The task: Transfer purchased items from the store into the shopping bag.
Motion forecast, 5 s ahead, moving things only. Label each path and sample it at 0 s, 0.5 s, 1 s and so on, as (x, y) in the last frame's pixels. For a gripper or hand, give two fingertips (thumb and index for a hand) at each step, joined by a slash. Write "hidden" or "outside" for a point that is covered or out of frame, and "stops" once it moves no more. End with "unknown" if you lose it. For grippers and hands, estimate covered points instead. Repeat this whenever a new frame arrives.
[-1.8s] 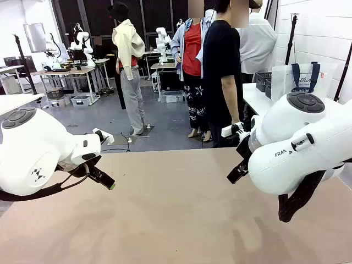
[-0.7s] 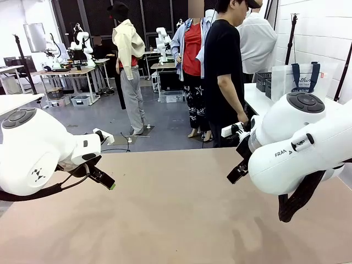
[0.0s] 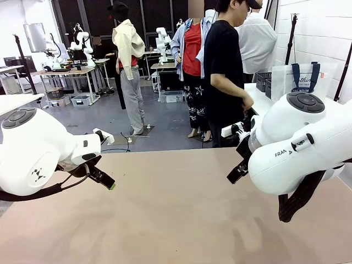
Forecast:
translucent shopping bag with navy handles: (301, 88) (301, 87) (300, 87) (286, 81) (266, 81) (234, 104) (202, 127) (188, 144) (182, 157) (179, 165) (179, 165)
hand on the left: (251, 104)/(248, 109) (261, 95)/(259, 100) (270, 85)/(271, 90) (257, 79)/(258, 85) (237, 78)/(239, 84) (214, 91)/(213, 98) (192, 104)/(187, 111) (179, 113)/(176, 122) (171, 122)/(169, 132) (165, 129)/(163, 139) (167, 125)/(165, 134)
hand on the right: outside outside outside outside outside outside (212, 131)/(215, 145) (205, 142)/(207, 156) (199, 154)/(200, 168) (196, 160)/(199, 175) (209, 141)/(214, 151)
robot's left gripper: (113, 188)/(96, 177) (116, 190)/(99, 180) (115, 188)/(99, 179) (115, 189)/(99, 179) (116, 189)/(99, 179) (116, 189)/(99, 179) (116, 189)/(99, 179) (116, 188)/(100, 178) (130, 173)/(113, 168) (146, 147)/(126, 144) (147, 142)/(127, 139)
robot's right gripper: (249, 168)/(231, 181) (238, 173)/(220, 187) (240, 168)/(222, 180) (244, 165)/(226, 178) (243, 165)/(226, 178) (244, 165)/(226, 178) (244, 165)/(226, 178) (238, 166)/(220, 179) (229, 153)/(210, 163) (232, 128)/(210, 134) (234, 123)/(211, 128)

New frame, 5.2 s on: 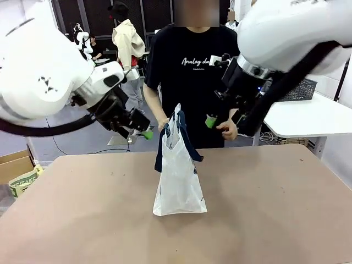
dark gray plastic basket: (290, 89) (290, 89) (290, 89) (290, 89) (290, 89) (290, 89) (290, 89) (290, 89) (291, 86) (292, 79) (293, 73)
hand on the left: (168, 122)/(166, 131) (167, 130)/(164, 137) (167, 131)/(165, 138) (168, 132)/(166, 139) outside outside (257, 120)/(252, 127) (280, 99)/(277, 108) (294, 84)/(292, 94) (294, 78)/(292, 88) (293, 73)/(291, 83)
hand on the right: (217, 128)/(224, 135) (239, 143)/(244, 148) (239, 143)/(244, 148) (236, 142)/(241, 147) outside outside (265, 82)/(265, 89) (268, 86)/(269, 94) (270, 87)/(272, 94) (269, 83)/(273, 90) (268, 77)/(273, 84)
robot's left gripper: (151, 136)/(130, 135) (165, 116)/(141, 122) (167, 117)/(144, 124) (172, 120)/(147, 128) (168, 121)/(145, 130) (169, 124)/(145, 133) (171, 129)/(148, 137) (171, 132)/(148, 141) (167, 135)/(143, 142) stops
robot's right gripper: (233, 122)/(208, 124) (225, 106)/(198, 102) (218, 104)/(192, 100) (207, 113)/(183, 106) (203, 115)/(180, 108) (198, 116)/(175, 109) (197, 125)/(174, 118) (200, 125)/(176, 117) (199, 123)/(175, 115) (200, 130)/(176, 124) (202, 121)/(177, 115)

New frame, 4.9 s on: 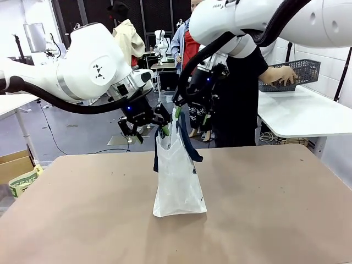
dark gray plastic basket: (293, 73) (292, 71) (284, 86) (261, 104) (254, 118) (255, 132) (269, 148) (276, 159) (279, 165) (281, 169) (281, 170)
brown spiral notebook: hidden hidden (277, 95) (258, 107) (250, 119) (250, 130) (265, 145) (272, 155) (272, 160) (273, 164) (274, 166)
hand on the left: (294, 73)/(292, 83) (290, 72)/(287, 81) (270, 86)/(267, 95) (236, 95)/(234, 108) (226, 103)/(224, 119) (226, 111)/(223, 129) (238, 120)/(235, 141) (243, 129)/(239, 151) (242, 136)/(238, 157) (241, 139)/(238, 160) (252, 148)/(245, 165)
hand on the right: (269, 80)/(274, 86) (266, 67)/(270, 74) (257, 75)/(261, 83) (241, 87)/(245, 95) (237, 95)/(243, 103) (239, 104)/(246, 113) (254, 116)/(260, 126) (260, 124)/(266, 135) (258, 130)/(264, 139) (257, 133)/(263, 142) (260, 121)/(263, 133)
robot's left gripper: (168, 135)/(144, 142) (168, 135)/(144, 142) (168, 134)/(144, 141) (168, 134)/(144, 141) (168, 135)/(144, 141) (162, 137)/(142, 140) (153, 140)/(144, 141) (135, 139)/(135, 139) (130, 139)/(130, 139) (126, 141)/(125, 141) (126, 141)/(126, 141)
robot's right gripper: (201, 124)/(177, 117) (201, 123)/(177, 117) (196, 120)/(173, 114) (195, 117)/(172, 111) (196, 126)/(172, 121) (199, 130)/(181, 128) (197, 129)/(190, 129) (213, 131)/(212, 131) (225, 132)/(225, 132) (228, 131)/(228, 131) (228, 131)/(228, 131)

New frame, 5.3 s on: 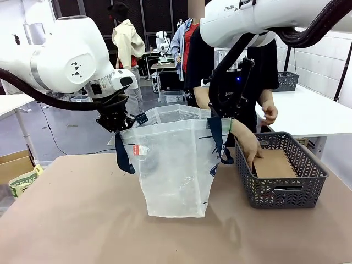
translucent shopping bag with navy handles: (175, 161) (175, 161) (175, 161) (175, 161) (176, 159) (177, 156) stops
brown spiral notebook: (274, 166) (253, 135) (239, 115) (239, 113) (235, 109) (226, 103) (175, 72) (170, 103) (172, 134) (174, 163) (176, 178)
yellow tape measure: hidden hidden (263, 179) (263, 179) (263, 175) (263, 167) (252, 107) hidden (196, 64) (182, 75) (169, 86)
black stapler-like item: hidden hidden (268, 173) (264, 170) (262, 164) (264, 156) (260, 96) (234, 74) (205, 60) (186, 68) (173, 78)
hand on the left: (262, 156)/(251, 169) (236, 125)/(232, 135) (220, 105)/(221, 113) (219, 104)/(220, 112) (216, 103)/(216, 110) (209, 101)/(207, 106) (164, 64)/(157, 73) (159, 87)/(151, 94) (162, 115)/(153, 123) (161, 101)/(152, 111) (157, 80)/(151, 89)
hand on the right: (263, 109)/(262, 123) (271, 139)/(278, 151) (274, 159)/(285, 169) (270, 162)/(277, 173) (266, 160)/(272, 173) (263, 151)/(270, 167) (257, 108)/(254, 116) (230, 83)/(227, 91) (203, 68)/(200, 74) (184, 68)/(181, 82) (165, 86)/(168, 104)
robot's left gripper: (126, 141)/(126, 141) (126, 141)/(126, 141) (126, 141)/(126, 141) (126, 141)/(126, 141) (126, 141)/(126, 141) (130, 141)/(130, 141) (132, 141)/(131, 141) (132, 141)/(132, 141) (135, 137)/(134, 137) stops

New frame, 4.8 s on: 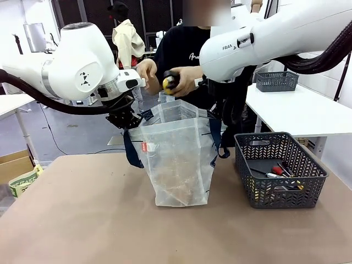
yellow tape measure: (169, 86) hidden (174, 177) stops
black stapler-like item: (173, 78) hidden (168, 190) stops
red-handled screwdriver: (280, 173) (280, 173) (280, 173) (280, 173) (280, 173) (281, 174) (283, 175) (284, 169) (280, 134) (268, 105) (227, 103)
white marker pen: (277, 177) (277, 177) (277, 177) (277, 177) hidden hidden hidden hidden hidden (248, 114) (213, 113)
yellow utility knife: (265, 190) (265, 190) (265, 190) (265, 190) (268, 188) (272, 186) (276, 180) (275, 179) (262, 146) (244, 119) (207, 115)
yellow utility knife: (296, 183) (296, 183) (296, 183) (296, 183) (295, 183) (294, 184) (292, 184) (291, 180) (284, 144) (270, 114) (230, 114)
hand on the left: (152, 76)/(146, 86) (163, 84)/(159, 94) (212, 100)/(207, 105) (249, 149)/(241, 155) (264, 171)/(256, 178) (265, 174)/(260, 182) (267, 174)/(261, 182) (267, 172)/(261, 178) (255, 138)/(251, 146) (240, 110)/(237, 120) (208, 108)/(201, 116)
hand on the right: (171, 70)/(169, 92) (155, 111)/(167, 122) outside (276, 167)/(291, 175) (274, 169)/(291, 175) (272, 173)/(291, 175) (276, 174)/(290, 178) (277, 167)/(289, 171) (275, 132)/(284, 139) (265, 104)/(271, 114) (224, 103)/(231, 114)

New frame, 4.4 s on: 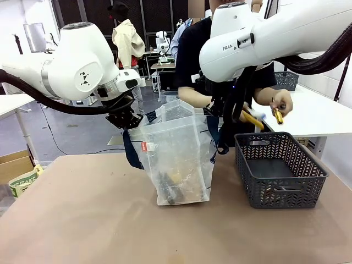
red-handled screwdriver: (277, 106) (236, 104) (195, 101) (178, 118) (178, 146) (177, 174) (177, 185) stops
white marker pen: (255, 114) (220, 113) (185, 113) (173, 125) (177, 146) (181, 167) (183, 175) stops
yellow utility knife: (251, 119) (214, 115) (177, 112) (168, 127) (179, 155) (189, 182) (194, 194) stops
yellow utility knife: (278, 114) (238, 114) (198, 113) (184, 128) (186, 152) (189, 176) (190, 186) stops
slim black tool: hidden hidden hidden hidden hidden hidden hidden hidden (255, 168) (259, 170) (262, 171)
hand on the left: (246, 111)/(244, 121) (215, 108)/(208, 117) (183, 105)/(172, 113) (187, 108)/(175, 115) (215, 114)/(204, 120) (242, 121)/(232, 126) (255, 131)/(246, 137) (257, 145)/(250, 151) (259, 158)/(253, 165) (260, 164)/(255, 172) (259, 163)/(254, 171)
hand on the right: (273, 104)/(279, 114) (232, 103)/(239, 114) (191, 102)/(199, 114) (193, 117)/(201, 129) (222, 143)/(230, 153) (252, 168)/(260, 177) (264, 178)/(274, 187) (265, 177)/(277, 188) (266, 177)/(279, 188) (269, 177)/(285, 189) (271, 177)/(285, 189)

